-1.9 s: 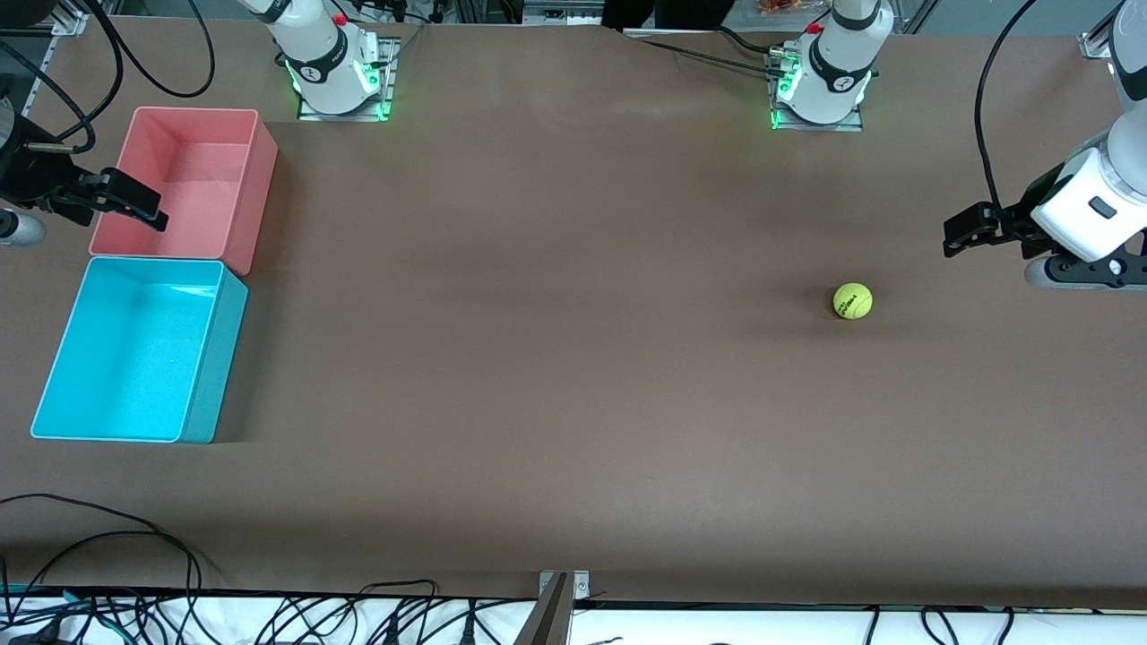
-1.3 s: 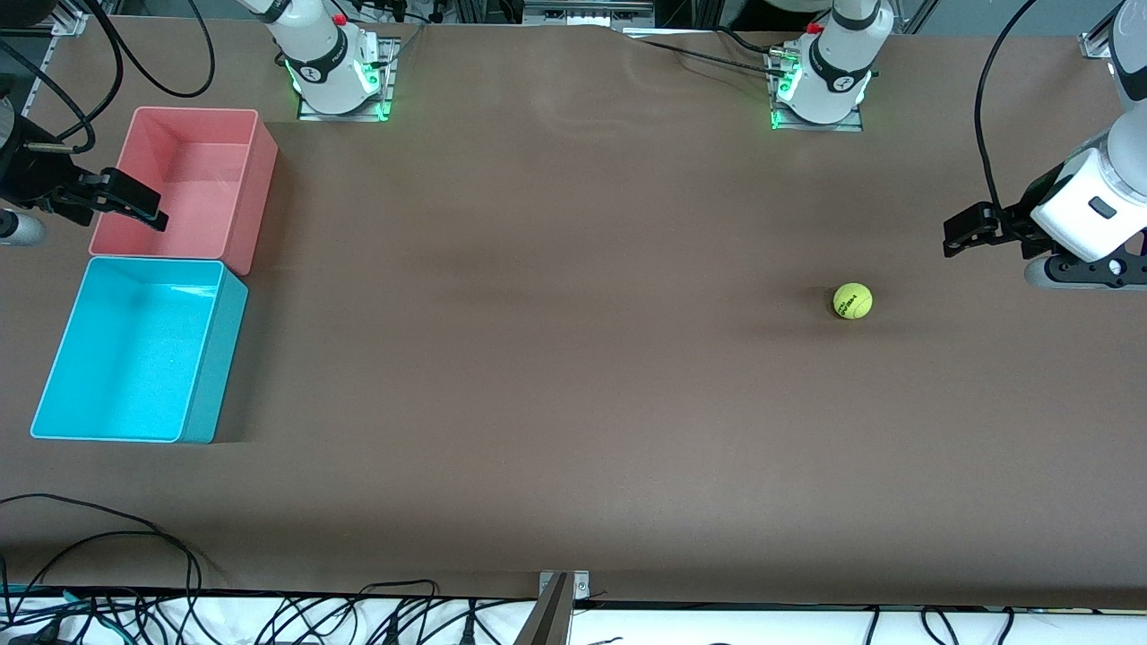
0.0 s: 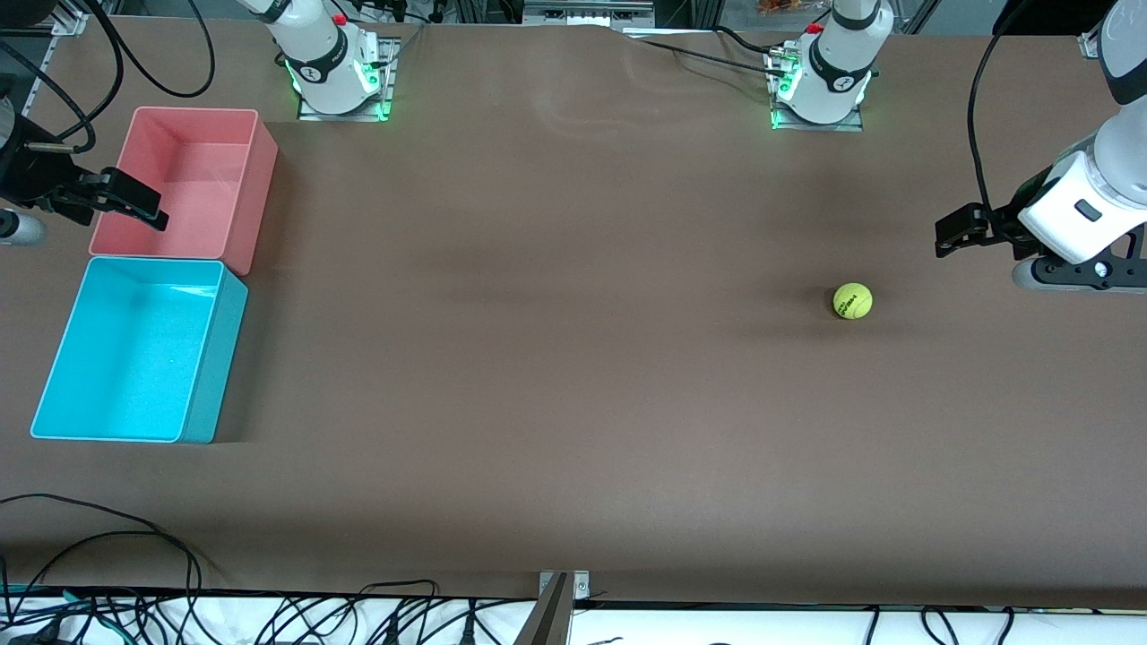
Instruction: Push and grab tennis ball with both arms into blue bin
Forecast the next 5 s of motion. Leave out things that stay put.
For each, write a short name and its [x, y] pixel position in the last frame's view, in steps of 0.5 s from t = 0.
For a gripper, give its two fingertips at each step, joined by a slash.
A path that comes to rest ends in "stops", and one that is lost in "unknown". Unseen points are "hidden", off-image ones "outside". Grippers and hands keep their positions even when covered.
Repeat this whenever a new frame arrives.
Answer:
robot's left gripper: [941, 249]/[1013, 252] [941, 249]/[1012, 252] [942, 253]/[1011, 248] [960, 257]/[986, 251] [985, 262]/[985, 262] [990, 283]/[991, 283] [947, 301]/[947, 300] [902, 294]/[902, 293] [886, 301]/[886, 301] [893, 303]/[893, 302] [917, 300]/[917, 299]

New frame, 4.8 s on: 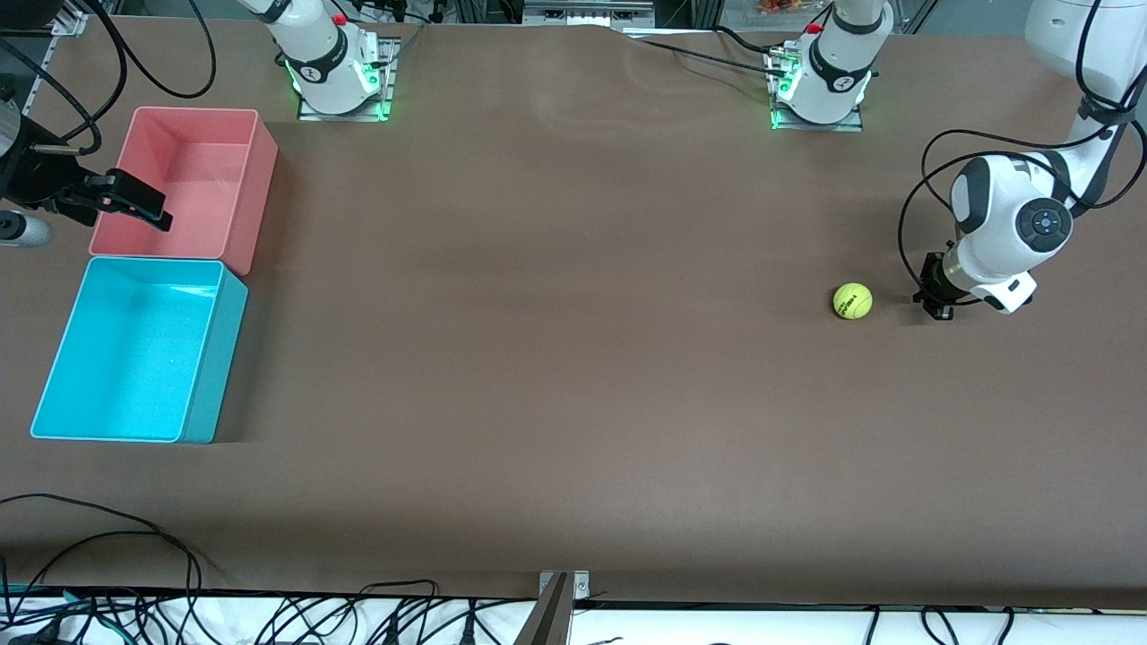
yellow tennis ball: [853, 301] [834, 300] [740, 296] [640, 287] [557, 278] [493, 278] [446, 281] [416, 290] [409, 294] stops
robot's left gripper: [917, 299]/[917, 299] [876, 302]/[876, 301] [833, 294]/[833, 293] [868, 298]/[868, 298] [918, 310]/[918, 309] [955, 312]/[961, 305] [990, 300]/[1008, 293] [991, 280]/[1044, 268] [994, 279]/[1064, 266] stops
robot's right gripper: [97, 220]/[165, 224] [97, 220]/[165, 224] [97, 220]/[165, 224] [97, 220]/[165, 224] [97, 220]/[165, 224] [98, 219]/[166, 224] [113, 216]/[180, 220] [194, 226]/[256, 223] [283, 266]/[338, 258] [327, 282]/[376, 273] [355, 292]/[402, 282]

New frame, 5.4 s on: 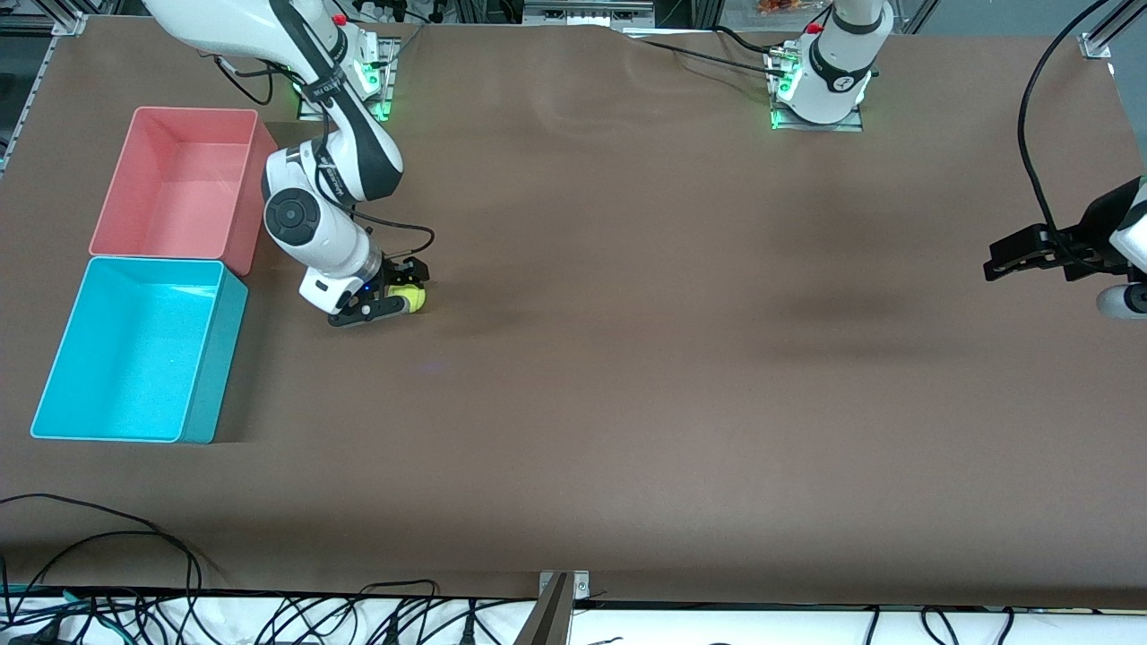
yellow tennis ball: [407, 296] [407, 296] [374, 298] [292, 302] [223, 307] [210, 307] [197, 308] stops
robot's left gripper: [989, 272]/[1063, 272] [982, 271]/[1056, 272] [984, 271]/[1058, 272] [982, 252]/[1059, 253] [961, 226]/[1037, 228] [957, 230]/[1032, 231] stops
robot's right gripper: [373, 296]/[418, 285] [382, 301]/[425, 290] [393, 300]/[423, 292] [325, 304]/[359, 294] [188, 308]/[223, 297] [160, 302]/[193, 296] [177, 307]/[208, 302] [180, 308]/[217, 304] [156, 312]/[202, 307] [100, 295]/[152, 289] [111, 283]/[175, 283]

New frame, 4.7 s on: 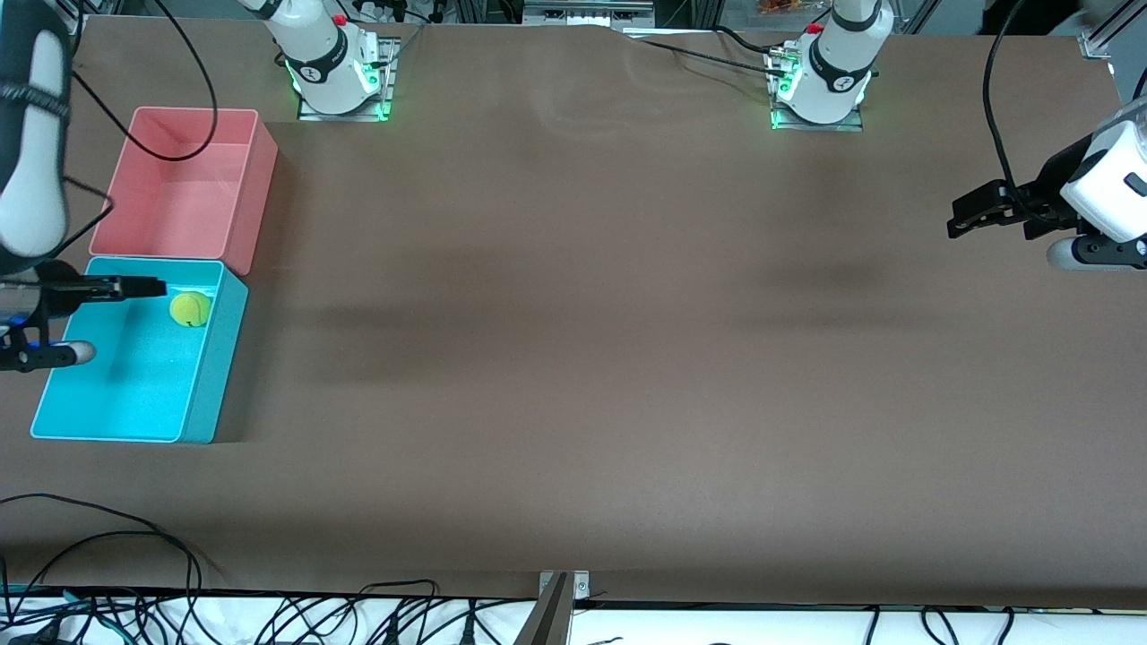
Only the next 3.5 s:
robot's right gripper: [107, 290]/[164, 287] [86, 279]/[152, 279] [91, 256]/[157, 255] [91, 240]/[159, 237] [97, 230]/[165, 228] stops

